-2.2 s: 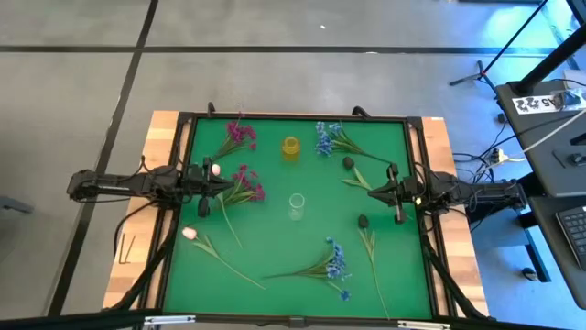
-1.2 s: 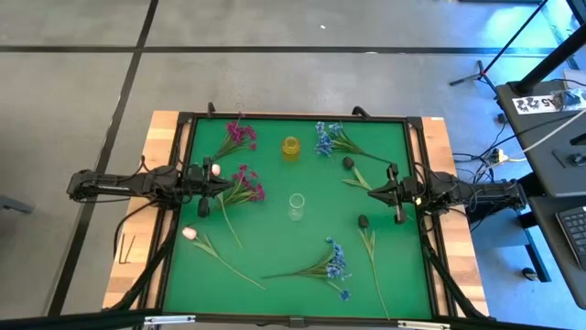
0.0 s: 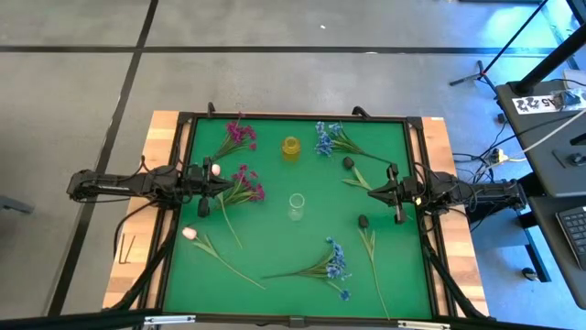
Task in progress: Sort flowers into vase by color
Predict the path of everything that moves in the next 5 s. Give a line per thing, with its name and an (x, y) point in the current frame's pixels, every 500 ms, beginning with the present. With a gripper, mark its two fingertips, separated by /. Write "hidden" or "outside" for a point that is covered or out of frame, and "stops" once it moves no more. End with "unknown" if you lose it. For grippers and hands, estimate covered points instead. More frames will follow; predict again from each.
robot's left gripper: (234, 185)/(234, 185) (234, 185)/(234, 185) (234, 185)/(234, 185) (234, 185)/(234, 185) (234, 185)/(234, 185) (234, 185)/(234, 185) (234, 185)/(234, 185) (232, 180)/(232, 180) (228, 162)/(228, 162) (229, 169)/(229, 169) (225, 189)/(225, 189)

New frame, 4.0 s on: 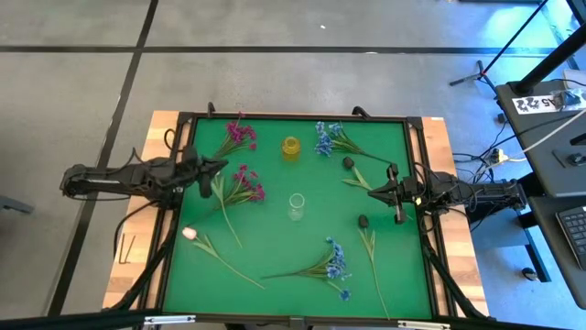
pink tulip: (223, 202) (223, 202) (223, 202) (223, 202) (223, 202) (223, 202) (223, 202) (219, 199) (214, 195) (218, 188) (233, 175)
robot's left gripper: (228, 162)/(228, 162) (229, 169)/(229, 169) (225, 189)/(225, 189) (214, 193)/(216, 194) (213, 192)/(220, 195) (212, 189)/(221, 192) (214, 186)/(223, 189) (213, 184)/(220, 186) (216, 185)/(217, 186) (227, 168)/(227, 168) (240, 162)/(240, 162)

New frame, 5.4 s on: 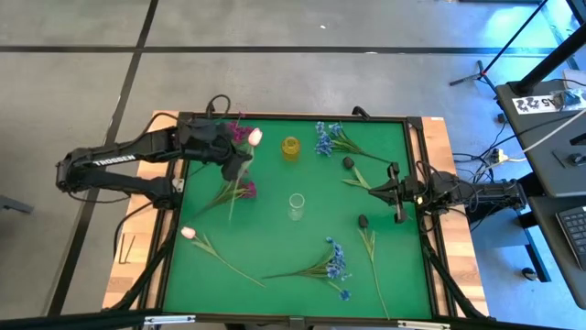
pink tulip: (244, 169) (257, 148) (255, 136) (264, 139) (267, 134) (270, 128) (274, 121) (279, 105) (282, 105) (284, 110) (286, 115)
robot's left gripper: (252, 157)/(252, 157) (262, 139)/(262, 139) (260, 127)/(260, 127) (269, 134)/(269, 134) (272, 134)/(272, 134) (271, 127)/(271, 127) (279, 116)/(279, 117) (281, 97)/(282, 98) (286, 100)/(286, 100) (287, 105)/(288, 106) (290, 111)/(291, 112)
robot's right gripper: (369, 193)/(369, 192) (369, 181)/(369, 180) (372, 169)/(372, 168) (377, 160)/(378, 159) (377, 169)/(377, 168) (367, 167)/(367, 166) (352, 167)/(352, 166) stops

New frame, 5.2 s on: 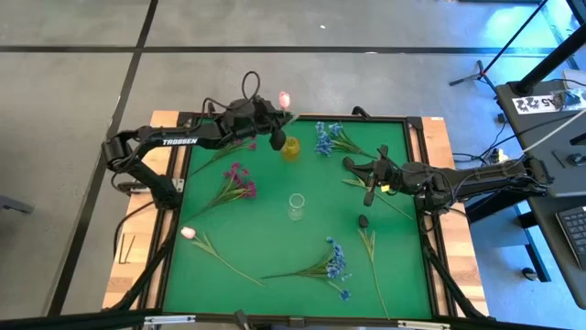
robot's left gripper: (290, 116)/(292, 119) (290, 115)/(294, 123) (283, 114)/(290, 125) (258, 108)/(266, 119) (244, 114)/(251, 124) (244, 120)/(248, 127) (246, 128)/(249, 134) (232, 129)/(233, 131) (237, 142)/(237, 143) stops
robot's right gripper: (347, 168)/(348, 167) (347, 168)/(348, 167) (348, 169)/(348, 168) (347, 169)/(348, 168) (350, 157)/(351, 156) (352, 151)/(352, 150) (352, 147)/(353, 146) (350, 148)/(351, 147) (348, 139)/(348, 138) (349, 148)/(352, 145) (353, 148)/(358, 141)

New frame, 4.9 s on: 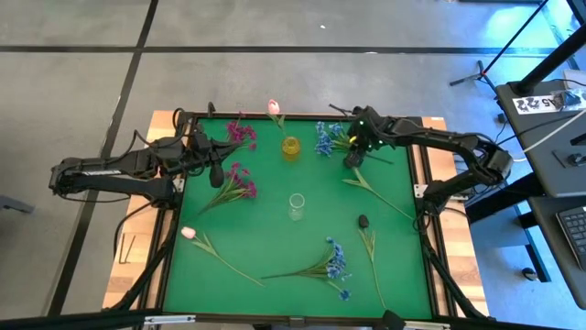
pink tulip: (279, 122) (277, 124) (268, 119) stops
blue flower bunch: (344, 143) (344, 143) (343, 142) (343, 142) (340, 132) (337, 122) (333, 112) (314, 108) (307, 103) (301, 100) (292, 102)
robot's right gripper: (350, 150)/(355, 143) (354, 150)/(359, 144) (355, 155)/(359, 149) (355, 154)/(360, 148) (358, 151)/(358, 150) (358, 142)/(358, 142) (341, 130)/(341, 130) (315, 127)/(315, 127) (300, 121)/(300, 120) (294, 118)/(294, 117) (288, 120)/(289, 119)

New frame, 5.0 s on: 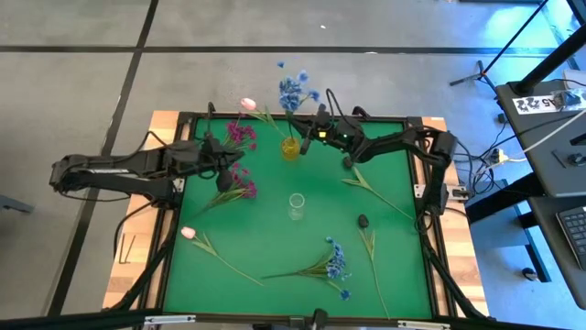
blue flower bunch: (292, 102) (287, 110) (285, 116) stops
robot's right gripper: (288, 120)/(289, 119) (288, 126)/(288, 126) (286, 135)/(288, 130) (293, 138)/(296, 129) (311, 145)/(314, 136) (333, 170)/(336, 160) (346, 181)/(350, 171) (363, 182)/(369, 173) (371, 194)/(378, 186) (369, 188)/(376, 182) (367, 189)/(374, 182)

